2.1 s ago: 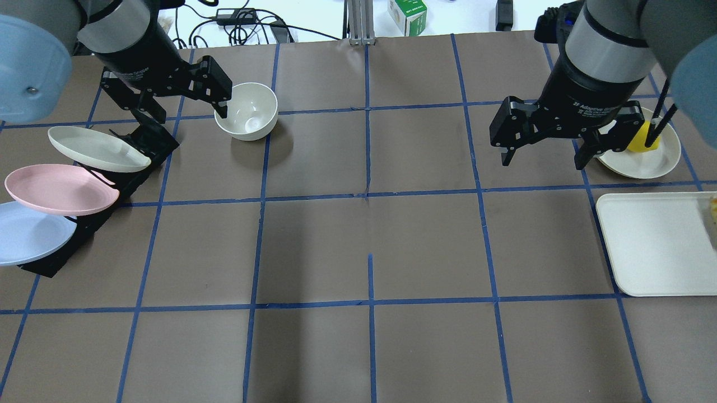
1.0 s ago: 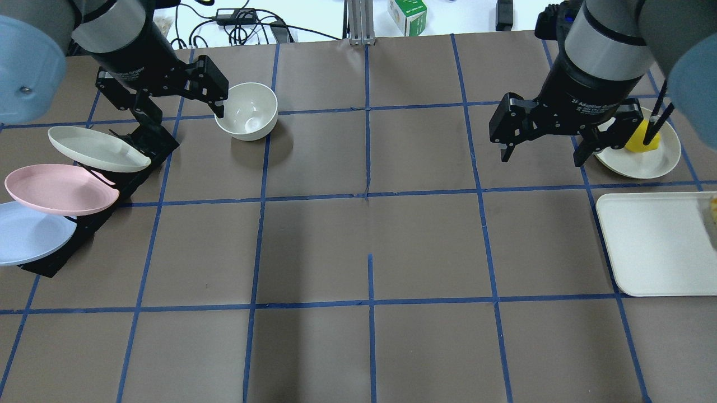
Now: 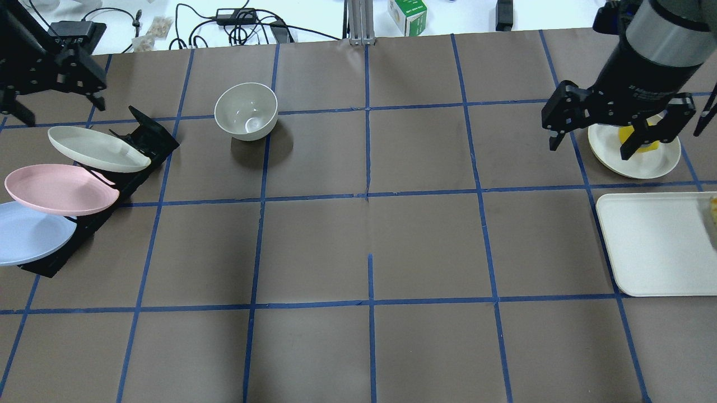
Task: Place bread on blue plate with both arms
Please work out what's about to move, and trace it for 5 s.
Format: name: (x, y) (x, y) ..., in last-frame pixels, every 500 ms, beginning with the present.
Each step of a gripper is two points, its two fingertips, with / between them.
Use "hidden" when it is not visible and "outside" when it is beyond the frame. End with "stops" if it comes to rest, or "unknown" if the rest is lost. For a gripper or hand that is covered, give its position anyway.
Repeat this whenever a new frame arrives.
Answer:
blue plate: (25, 233) (25, 233) (25, 233) (25, 233) (24, 232) (24, 232) (24, 229) (17, 208) (8, 182) (37, 164) (154, 161)
robot's left gripper: (40, 123)/(104, 109) outside outside outside outside outside outside outside outside outside (115, 157)/(115, 157)
robot's right gripper: (553, 146)/(619, 155) (615, 142)/(682, 150) (665, 148)/outside outside outside outside outside outside outside outside (665, 163)/(672, 164)

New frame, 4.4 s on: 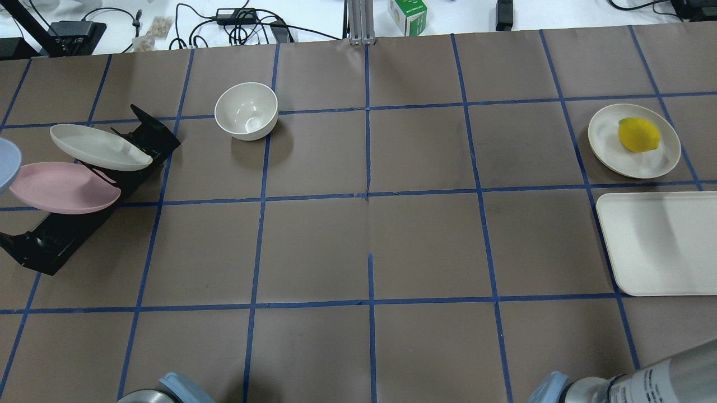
blue plate: (2, 165) (119, 162) (236, 159) (334, 160) (354, 178) (364, 188) stops
striped bread roll: hidden hidden hidden (613, 177) (538, 172) (464, 171) (407, 180) (373, 190) (367, 190) stops
robot's left gripper: outside (62, 163)/(62, 163) (220, 165)/(220, 165) (304, 187)/(304, 187) (324, 204)/(324, 204) (321, 200)/(330, 192) (264, 165)/(300, 137) (193, 136)/(248, 121) (183, 132)/(241, 128) stops
robot's right gripper: outside (685, 168)/(691, 168) (641, 163)/(647, 164) (616, 161)/(622, 161) (541, 153)/(547, 153) (463, 151)/(468, 152) (399, 159)/(404, 159) (370, 176)/(374, 177) (362, 177)/(367, 177) (348, 170)/(384, 172) (365, 147)/(407, 149)

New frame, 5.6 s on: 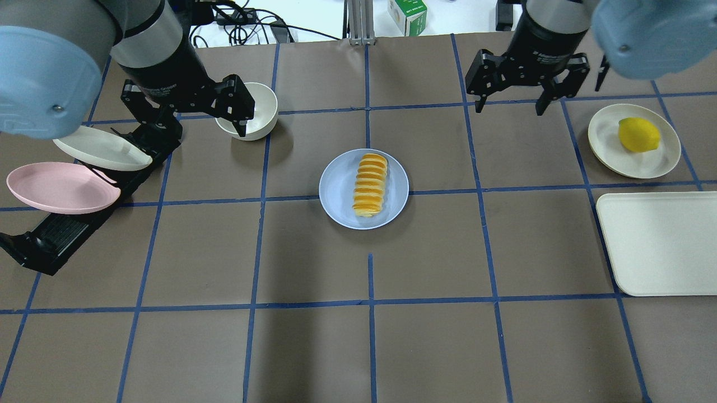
robot's right gripper: (478, 109)/(533, 112) (503, 127)/(566, 130) (500, 131)/(563, 134) stops

